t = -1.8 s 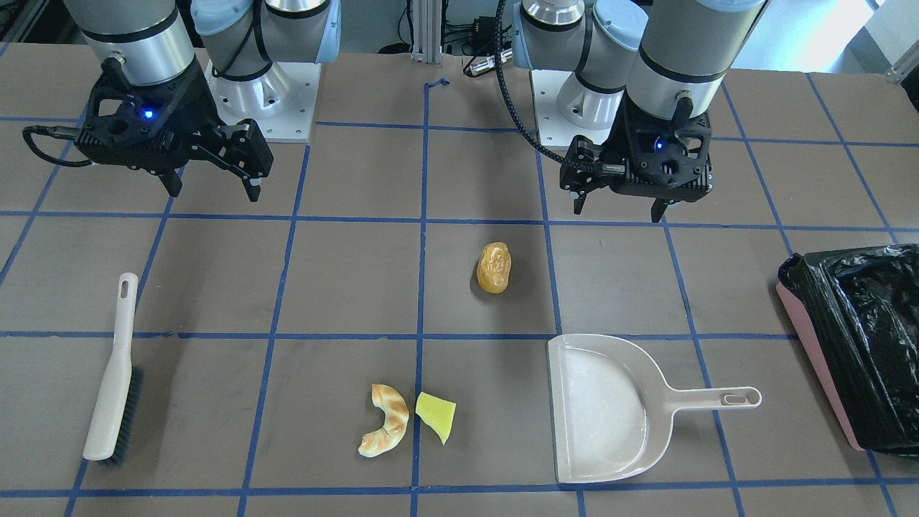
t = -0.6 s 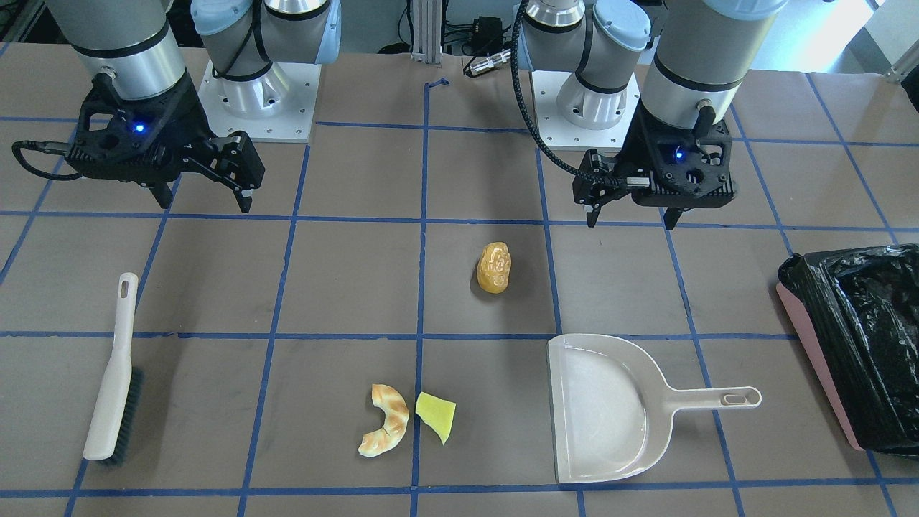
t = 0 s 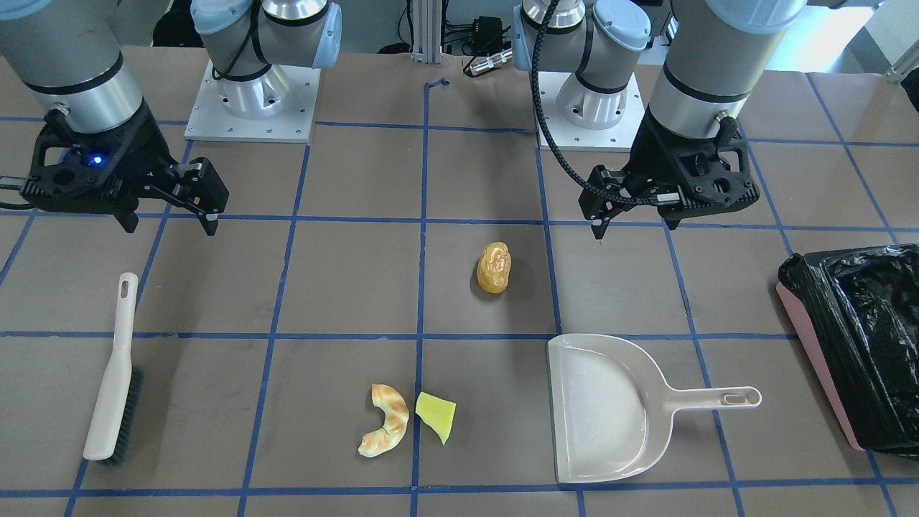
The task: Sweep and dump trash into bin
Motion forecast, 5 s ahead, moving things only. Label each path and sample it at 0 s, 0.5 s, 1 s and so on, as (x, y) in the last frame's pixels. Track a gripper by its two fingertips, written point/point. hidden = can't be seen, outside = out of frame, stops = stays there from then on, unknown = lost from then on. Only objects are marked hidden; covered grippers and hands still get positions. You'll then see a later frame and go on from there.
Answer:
robot's left gripper: (665, 227)/(599, 236) (688, 231)/(639, 255) (727, 240)/(694, 278) (737, 285)/(726, 336) (734, 324)/(746, 383) (723, 357)/(738, 416) (714, 374)/(729, 432) (706, 375)/(718, 433) (696, 369)/(706, 422) (695, 384)/(700, 412) (698, 395)/(703, 415)
robot's right gripper: (213, 231)/(140, 228) (199, 258)/(127, 255) (154, 269)/(82, 269) (138, 288)/(70, 288) (147, 297)/(83, 296) (153, 314)/(93, 313) (158, 314)/(102, 313) (153, 313)/(100, 311) (159, 309)/(108, 308) (152, 309)/(109, 309) (142, 310)/(115, 309)

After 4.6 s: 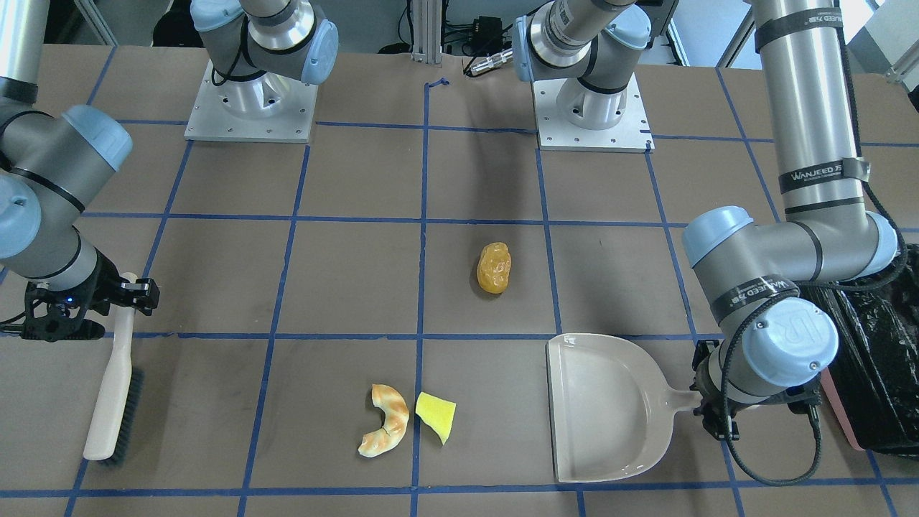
white hand brush: (115, 379) (116, 382) (118, 384) (136, 385) (222, 381) (297, 373) (355, 363) (370, 368) (386, 374) (404, 373) (423, 371)
white dustpan: (623, 406) (612, 415) (601, 424) (586, 427) (555, 410) (532, 398) (518, 392) (511, 396) (505, 399) (488, 403) (471, 408)
yellow sponge piece: (437, 416) (437, 416) (437, 416) (437, 416) (437, 416) (436, 416) (435, 417) (437, 417) (438, 418) (440, 426) (442, 436)
robot's left gripper: (696, 390)/(700, 410) (700, 397)/(705, 418) (696, 401)/(702, 422) (658, 394)/(666, 415) (624, 375)/(630, 395) (601, 369)/(605, 390) (587, 365)/(592, 386) (577, 370)/(581, 390) (574, 372)/(578, 393) (563, 371)/(567, 392) (550, 388)/(553, 409)
robot's right gripper: (148, 309)/(110, 309) (139, 310)/(120, 310) (141, 313)/(124, 313) (163, 314)/(146, 313) (247, 314)/(231, 311) (339, 294)/(323, 292) (373, 294)/(358, 294) (379, 314)/(364, 313) (404, 309)/(389, 308) (436, 303)/(421, 302) (466, 297)/(451, 297)

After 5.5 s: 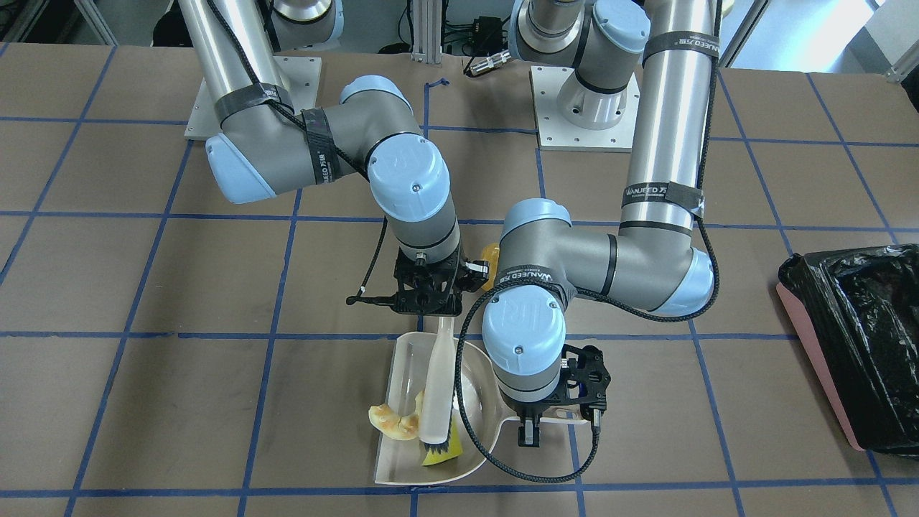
white hand brush: (441, 369) (409, 349) (378, 328) (392, 292) (407, 257) (419, 235) (429, 226) (437, 217) (444, 209) (458, 223) (472, 237)
white dustpan: (454, 412) (479, 418) (504, 422) (547, 381) (591, 339) (609, 316) (604, 310) (589, 295) (572, 278) (554, 275) (535, 275)
curved croissant: (402, 418) (427, 425) (453, 431) (499, 391) (545, 351) (567, 329) (566, 324) (553, 310) (538, 294) (524, 297) (511, 300)
yellow sponge piece: (444, 445) (470, 451) (497, 455) (541, 412) (586, 370) (607, 345) (606, 336) (592, 320) (575, 302) (561, 300) (547, 300)
robot's left gripper: (533, 401)/(533, 422) (550, 410)/(551, 431) (586, 409)/(589, 431) (648, 364)/(651, 387) (692, 324)/(695, 346) (684, 303)/(686, 323) (674, 289)/(677, 307) (663, 274)/(668, 291) (638, 253)/(642, 270) (614, 250)/(618, 266) (600, 253)/(603, 269)
robot's right gripper: (457, 293)/(442, 293) (431, 266)/(414, 264) (404, 255)/(388, 252) (396, 213)/(382, 210) (424, 187)/(410, 184) (432, 175)/(418, 173) (439, 169)/(426, 168) (450, 159)/(437, 157) (455, 155)/(442, 153) (473, 172)/(460, 170) (487, 185)/(474, 183)

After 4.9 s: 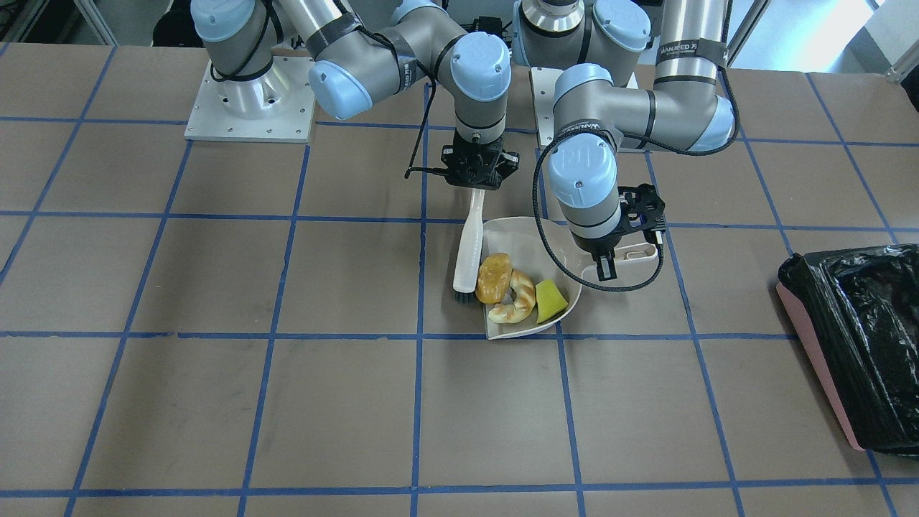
white hand brush: (471, 237) (477, 236) (467, 227) (447, 213) (408, 232) (360, 268) (280, 300) (198, 331) (117, 362) (103, 373) (101, 378)
white dustpan: (538, 274) (518, 277) (504, 276) (493, 270) (514, 279) (551, 295) (640, 300) (732, 304) (824, 308) (883, 328) (914, 336)
golden-brown potato: (494, 277) (500, 269) (493, 260) (478, 252) (495, 256) (530, 268) (616, 269) (704, 269) (792, 269) (862, 287) (897, 299)
curved croissant: (513, 302) (504, 294) (493, 288) (480, 281) (498, 288) (534, 302) (620, 306) (708, 309) (797, 313) (866, 334) (902, 346)
yellow sponge piece: (550, 300) (532, 299) (517, 298) (505, 296) (526, 307) (564, 324) (654, 329) (747, 333) (839, 337) hidden hidden
robot's left gripper: (603, 253)/(607, 268) (582, 258)/(584, 274) (564, 262)/(564, 278) (558, 266)/(557, 282) (572, 273)/(571, 290) (626, 293)/(627, 311) (712, 303)/(715, 322) (817, 290)/(823, 310) (902, 291)/(910, 312) outside outside
robot's right gripper: (485, 184)/(472, 182) (497, 184)/(483, 183) (477, 167)/(464, 165) (454, 154)/(440, 152) (429, 166)/(415, 164) (372, 200)/(356, 199) (277, 236)/(260, 235) (185, 260)/(167, 259) (141, 289)/(123, 288) (135, 307)/(117, 307) (127, 306)/(110, 306)

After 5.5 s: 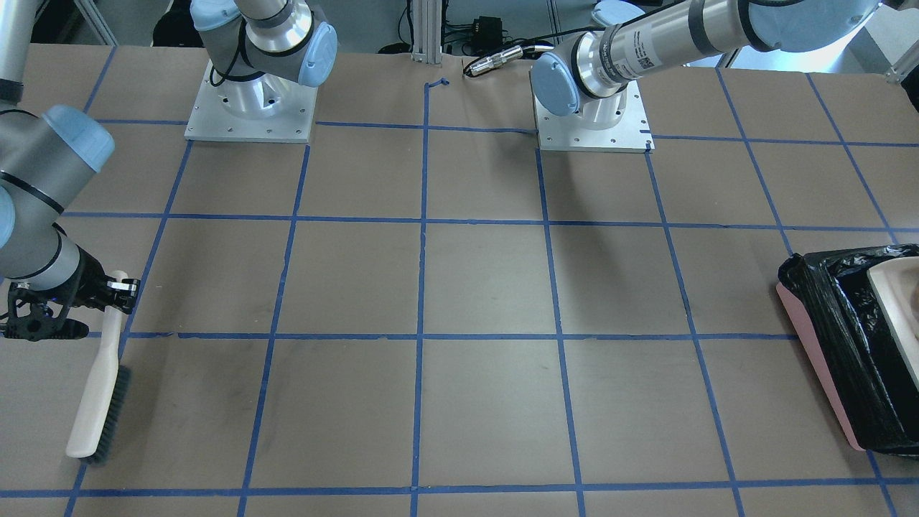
white hand brush: (101, 378) (98, 382) (95, 387) (92, 392) (88, 396) stops
white dustpan: (918, 327) (917, 310) (917, 292) (916, 274) (917, 290) hidden hidden hidden hidden hidden hidden
robot's right gripper: (129, 308)/(112, 307) (128, 311)/(111, 311) (125, 319)/(108, 319) (124, 321)/(107, 320) (120, 324)/(103, 323) (121, 325)/(99, 324) (124, 325)/(95, 324) (128, 326)/(72, 324) (119, 326)/(55, 324) (106, 307)/(39, 305) (102, 299)/(28, 300)

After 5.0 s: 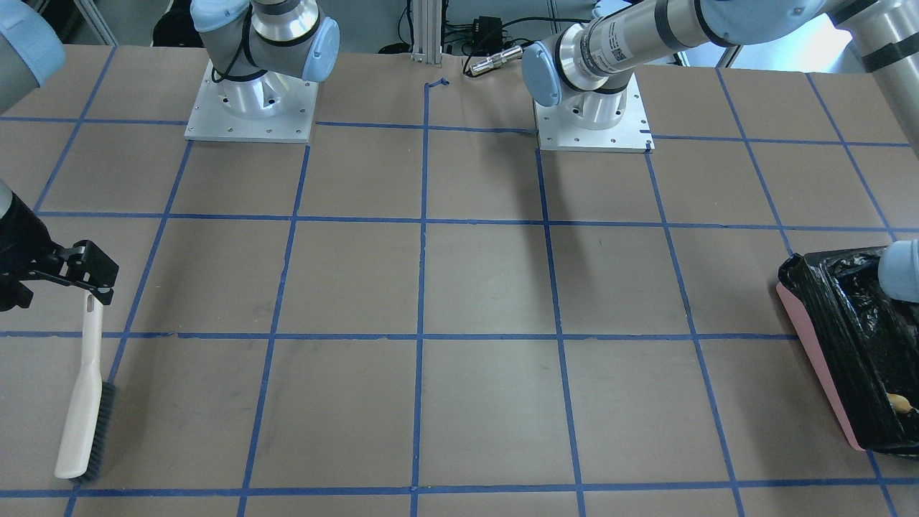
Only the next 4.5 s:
white dustpan: hidden hidden hidden hidden hidden hidden (910, 346) (839, 371) (752, 399) (665, 416)
robot's left gripper: outside outside outside outside outside outside outside outside (841, 372)/(851, 397) (749, 388)/(757, 411)
robot's right gripper: (106, 298)/(32, 301) (155, 274)/(78, 279) (172, 252)/(97, 258) (199, 242)/(128, 247) (218, 201)/(145, 205) (260, 180)/(188, 183) (292, 180)/(222, 183) (278, 195)/(207, 196) (258, 200)/(183, 198) (263, 201)/(190, 202)

